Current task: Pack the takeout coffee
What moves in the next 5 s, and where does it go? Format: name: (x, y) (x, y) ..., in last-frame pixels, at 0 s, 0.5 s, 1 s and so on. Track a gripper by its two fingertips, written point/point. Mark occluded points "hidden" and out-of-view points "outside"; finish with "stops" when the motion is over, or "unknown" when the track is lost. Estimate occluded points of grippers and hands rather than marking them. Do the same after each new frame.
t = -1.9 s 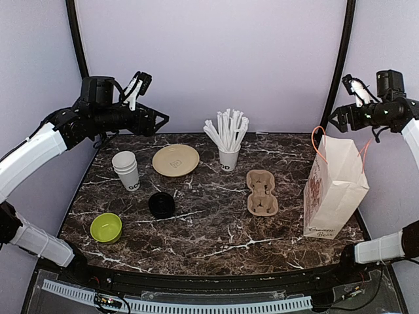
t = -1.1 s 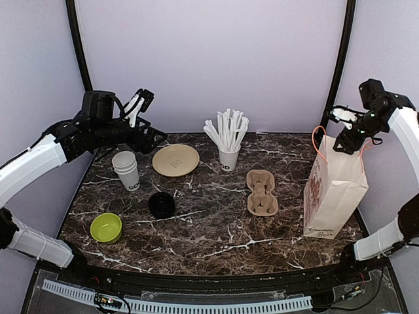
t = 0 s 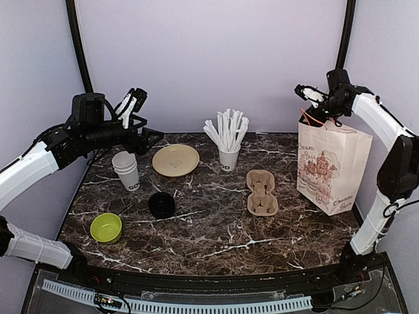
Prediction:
printed paper bag with orange handles: (332, 166) (332, 173) (336, 180) (332, 174) (327, 161) (316, 154) (311, 152) stops
robot's left gripper: (147, 122)/(163, 136) (148, 124)/(164, 138) (152, 130)/(168, 144) (152, 130)/(168, 144) (152, 130)/(168, 144) (153, 132)/(169, 146) (149, 132)/(166, 143) (133, 135)/(147, 139) (128, 153)/(140, 156) (128, 156)/(137, 159) (131, 161)/(134, 161)
robot's right gripper: (300, 122)/(309, 113) (307, 113)/(317, 106) (332, 116)/(346, 108) (342, 141)/(349, 137) (335, 131)/(336, 131) (315, 121)/(316, 121) (303, 111)/(310, 109) (323, 95)/(333, 90) (275, 182)/(278, 173) (270, 194)/(273, 185) (270, 192)/(273, 183)

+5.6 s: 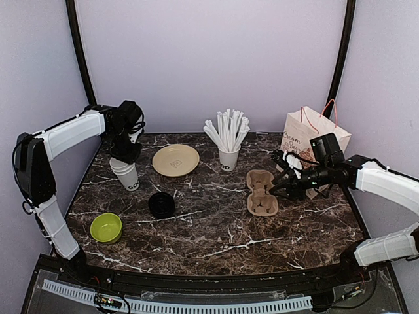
white paper coffee cup: (124, 169) (121, 168) (127, 162) (117, 165) (119, 162) (118, 161) (121, 160) (146, 158) (193, 177) (221, 216) (222, 220)
stack of white paper cups: (126, 175) (124, 173) (129, 167) (118, 171) (120, 167) (119, 168) (125, 174) (127, 175) (129, 175) hidden (126, 175)
robot's left gripper: (130, 162)/(132, 162) (127, 158)/(127, 159) (134, 153)/(134, 153) (124, 158)/(125, 158) (129, 155)/(130, 156) (130, 154)/(131, 154) (132, 153)/(133, 153) (141, 142)/(142, 142) (198, 168)/(199, 168) (227, 214)/(227, 215) (228, 221)/(228, 222)
robot's right gripper: (270, 192)/(273, 183) (271, 191)/(274, 182) (271, 191)/(274, 182) (271, 192)/(274, 183) (271, 192)/(274, 183) (271, 194)/(274, 185) (270, 196)/(273, 187) (270, 196)/(274, 187) (275, 191)/(280, 181) stops

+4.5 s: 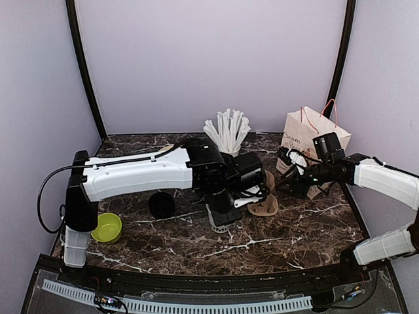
black plastic cup lid: (161, 203) (161, 203) (161, 203) (161, 203) (161, 203) (161, 203) (161, 203) (161, 193) (182, 153) (201, 130) (204, 124)
robot's left gripper: (227, 214)/(227, 215) (228, 221)/(228, 222) (224, 216)/(228, 231) (158, 160)/(176, 174) (143, 190)/(155, 196) (144, 195)/(154, 199) (148, 198)/(154, 200) (148, 194)/(151, 195) (177, 149)/(179, 149) (196, 130)/(197, 129) (200, 128)/(201, 128)
robot's right gripper: (277, 187)/(282, 178) (276, 189)/(282, 180) (276, 189)/(282, 180) (276, 190)/(282, 180) (276, 190)/(282, 180) (276, 190)/(282, 180) (276, 190)/(282, 180) (276, 190)/(282, 181) (271, 157)/(275, 147) (245, 130)/(241, 132) (226, 124)/(220, 133)

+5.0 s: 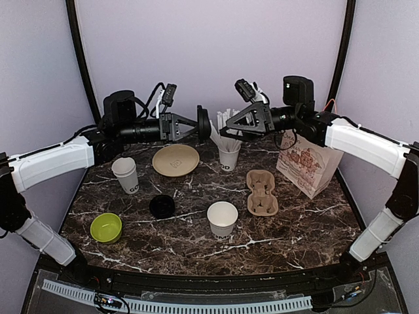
white paper coffee cup: (222, 220) (222, 220) (222, 220) (222, 220) (222, 220) (222, 220) (227, 218) stops
black plastic cup lid: (204, 124) (211, 132) (211, 132) (218, 136) (241, 140) (249, 144) (253, 146) (253, 151) (241, 179) (235, 200) (233, 206)
robot's left gripper: (200, 128)/(201, 127) (207, 135)/(208, 135) (207, 135)/(208, 135) (195, 140)/(203, 140) (198, 221)/(207, 234) (203, 230)/(212, 245) (214, 230)/(220, 241) (211, 228)/(219, 242) (186, 192)/(201, 209) (156, 179)/(173, 190) (145, 179)/(162, 188)
robot's right gripper: (228, 125)/(222, 134) (214, 125)/(209, 136) (213, 125)/(210, 134) (219, 131)/(219, 136) (247, 138)/(253, 131) (253, 147)/(260, 137) (253, 148)/(259, 138) (253, 153)/(259, 143) (240, 184)/(242, 168) (236, 207)/(235, 187) (234, 214)/(232, 194)

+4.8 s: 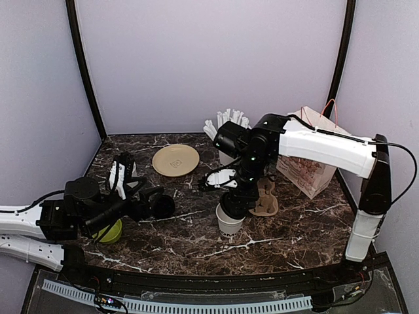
robot's left gripper: (146, 179)/(163, 189) (146, 182)/(163, 191) (147, 185)/(164, 195) (172, 185)/(191, 188) (202, 193)/(218, 195) (216, 196)/(229, 198) (216, 201)/(227, 202) (215, 204)/(223, 205) (214, 207)/(221, 205) (217, 207)/(224, 207) (215, 211)/(227, 215)
robot's right gripper: (234, 213)/(232, 193) (233, 215)/(231, 194) (228, 215)/(227, 192) (245, 179)/(251, 163) (254, 205)/(260, 201) (249, 206)/(253, 206) (246, 211)/(249, 211) (243, 213)/(247, 214) (242, 212)/(247, 213) (244, 213)/(248, 214) (246, 204)/(250, 202)

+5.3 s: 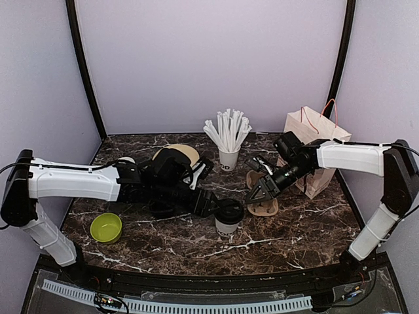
robot's left gripper: (207, 203)/(222, 208) (194, 196)/(208, 198) (207, 200)/(217, 200) (212, 204)/(221, 204) (214, 208)/(223, 207) (214, 207)/(222, 206) (215, 208)/(224, 208) (212, 200)/(224, 202) (201, 202)/(210, 201) (201, 209)/(209, 208) (207, 209)/(215, 207)
robot's right gripper: (247, 201)/(251, 200) (247, 201)/(252, 199) (248, 205)/(251, 204) (244, 204)/(247, 204) (240, 204)/(244, 204) (238, 204)/(243, 205) (238, 202)/(244, 201) (243, 201)/(249, 197) (245, 207)/(249, 204) (240, 213)/(245, 211) (240, 215)/(244, 213)

